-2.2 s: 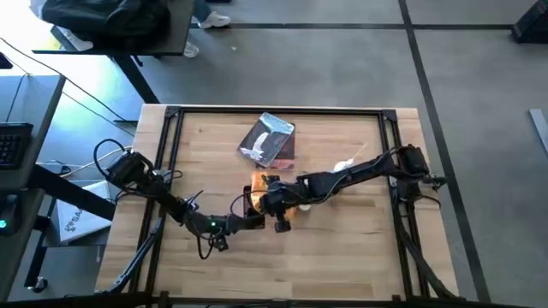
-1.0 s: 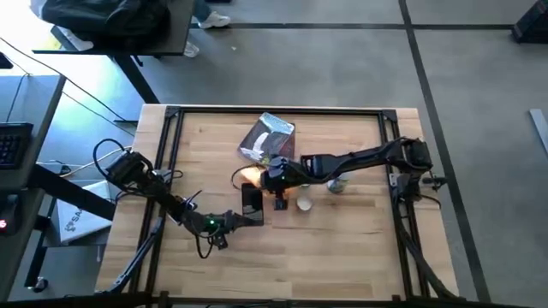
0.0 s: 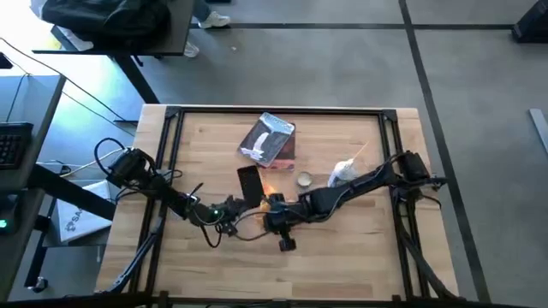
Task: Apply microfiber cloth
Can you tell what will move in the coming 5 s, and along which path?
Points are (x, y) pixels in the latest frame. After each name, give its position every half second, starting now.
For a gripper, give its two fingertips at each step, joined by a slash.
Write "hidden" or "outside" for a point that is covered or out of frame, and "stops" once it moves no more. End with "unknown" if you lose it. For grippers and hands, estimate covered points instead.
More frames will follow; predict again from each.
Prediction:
pink smartphone with black screen: (252, 187) (253, 197) (253, 200) (253, 201) (253, 204) (250, 202) stops
orange microfiber cloth: (269, 202) (266, 212) (261, 222) (265, 221) (266, 224) (264, 239) (261, 243) (264, 229) (263, 215) (257, 201) (252, 187)
left gripper: (257, 200)/(256, 204) (256, 210)/(255, 213) (257, 214)/(256, 217) (258, 216)/(257, 219) (258, 219)/(257, 222) (256, 217)/(254, 220) stops
right gripper: (260, 217)/(261, 221) (263, 206)/(264, 210) (254, 205)/(255, 209) (245, 205)/(246, 209) (246, 208)/(247, 211) (255, 220)/(256, 224) (260, 226)/(261, 229) (257, 219)/(257, 222) (253, 211)/(254, 215) (251, 203)/(252, 206) (248, 194)/(250, 198)

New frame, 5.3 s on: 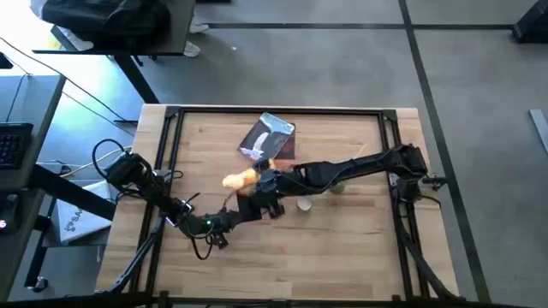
orange microfiber cloth: (248, 178) (248, 177) (248, 176) (252, 175) (259, 185) (260, 196) (262, 188) (263, 188) (255, 194) (247, 199) (249, 201)
left gripper: (255, 215)/(253, 218) (255, 217)/(254, 220) (256, 219)/(254, 223) (256, 221)/(254, 225) (257, 223)/(255, 226) stops
right gripper: (247, 189)/(248, 192) (244, 186)/(245, 190) (241, 184)/(242, 187) (247, 176)/(247, 180) (252, 184)/(253, 187) (242, 198)/(244, 201) (243, 178)/(245, 182) (250, 178)/(252, 182) (251, 194)/(252, 198) (251, 210)/(253, 214) (244, 209)/(246, 212)

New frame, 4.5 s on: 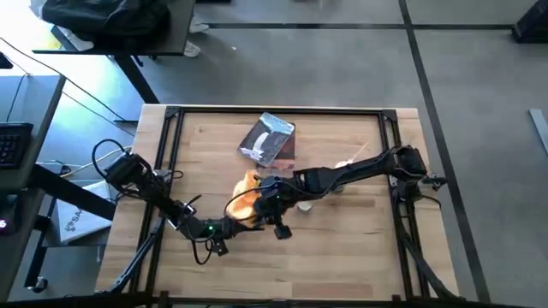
pink smartphone with black screen: (253, 209) (253, 209) (253, 208) (252, 207) (252, 207) (252, 206) (251, 205) (250, 205) (251, 206) (251, 204) (248, 192)
orange microfiber cloth: (247, 199) (249, 201) (248, 198) (249, 195) (250, 193) (248, 186) (249, 174) (250, 175) (250, 184) (249, 191) (262, 209)
left gripper: (259, 224)/(258, 228) (260, 226)/(258, 229) (259, 224)/(257, 227) (258, 223)/(256, 226) (257, 222)/(256, 226) (257, 222)/(255, 225) (256, 222)/(254, 225) (255, 222)/(254, 225) (256, 222)/(254, 225) (256, 219)/(255, 222) (253, 195)/(254, 199)
right gripper: (251, 210)/(253, 214) (244, 209)/(246, 212) (241, 209)/(242, 212) (245, 213)/(245, 216) (246, 212)/(246, 215) (242, 196)/(242, 199) (245, 174)/(245, 177) (251, 170)/(252, 173) (252, 183)/(253, 187) (254, 202)/(254, 205) (264, 213)/(264, 216)

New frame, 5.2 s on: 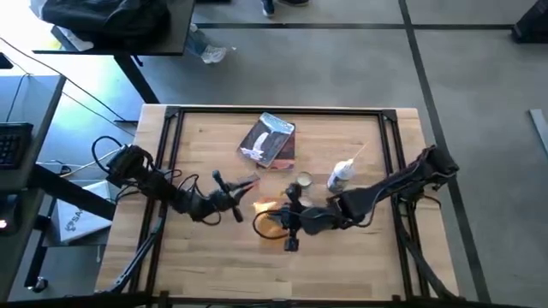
pink smartphone with black screen: (247, 186) (249, 192) (252, 199) (254, 203) (254, 204) (253, 206) stops
orange microfiber cloth: (271, 218) (268, 216) (266, 214) (263, 214) (259, 216) (257, 219) (256, 221) (257, 222) (264, 220) (266, 212) (267, 205)
left gripper: (252, 181)/(253, 186) (254, 182)/(255, 186) (257, 183)/(257, 186) (259, 184)/(258, 186) (259, 184)/(259, 187) (259, 187)/(258, 189) (258, 189)/(257, 191) (258, 191)/(256, 193) (259, 192)/(257, 193) (258, 190)/(256, 192) (258, 187)/(256, 189)
right gripper: (268, 215)/(268, 218) (262, 208)/(263, 212) (257, 202)/(257, 206) (252, 199)/(253, 203) (249, 201)/(249, 204) (249, 200)/(249, 203) (249, 199)/(248, 203) (252, 199)/(251, 202) (260, 200)/(259, 204) (257, 200)/(257, 204) (253, 199)/(253, 203)

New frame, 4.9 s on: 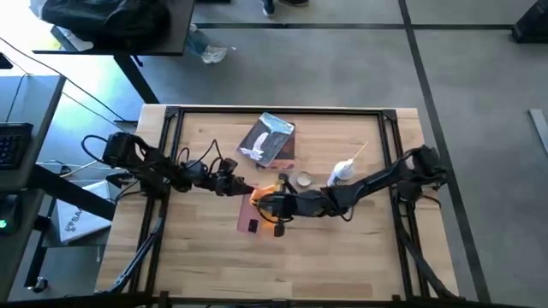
pink smartphone with black screen: (252, 211) (247, 203) (255, 186) (254, 183) (253, 181) (252, 179) (250, 177) (249, 175) (250, 173) stops
orange microfiber cloth: (267, 205) (266, 205) (269, 204) (259, 202) (248, 199) (247, 189) (252, 173) (257, 158) (259, 157) (259, 160) (259, 155)
left gripper: (257, 188)/(255, 191) (260, 181)/(259, 184) (259, 163)/(259, 166) (260, 161)/(260, 163) (262, 158)/(261, 161) (260, 156)/(259, 159) (256, 155)/(255, 157) (252, 153)/(251, 156) (250, 152)/(250, 154) stops
right gripper: (254, 200)/(254, 204) (250, 196)/(249, 199) (252, 197)/(251, 200) (251, 190)/(250, 194) (250, 184)/(249, 187) (250, 178)/(249, 182) (251, 174)/(250, 177) (253, 169)/(251, 172) (253, 172)/(251, 175) (251, 174)/(250, 178) (250, 170)/(249, 173)

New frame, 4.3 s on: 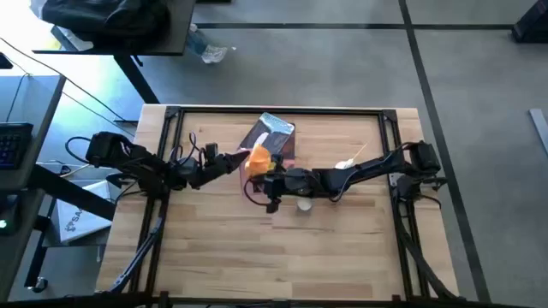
pink smartphone with black screen: (251, 172) (251, 170) (251, 169) (250, 165) (247, 158) (239, 157) (227, 168) (214, 194) (208, 207) (205, 217) (202, 216)
orange microfiber cloth: (259, 163) (259, 157) (259, 151) (260, 153) (262, 166) (261, 204) (260, 216) (272, 183) (272, 186) (267, 198) (268, 202)
left gripper: (249, 151)/(249, 154) (249, 149)/(249, 152) (249, 147)/(249, 150) (247, 144)/(247, 146) (243, 138)/(243, 140) (235, 138)/(234, 141) (222, 155)/(221, 158) (214, 186)/(212, 191) (213, 205)/(211, 210) (213, 220)/(211, 225) (213, 222)/(211, 227)
right gripper: (252, 176)/(251, 180) (251, 172)/(250, 175) (250, 167)/(249, 170) (250, 171)/(249, 174) (251, 187)/(250, 190) (260, 202)/(259, 205) (260, 200)/(260, 203) (268, 170)/(267, 174) (268, 176)/(266, 180) (264, 193)/(263, 196) (262, 192)/(257, 204)

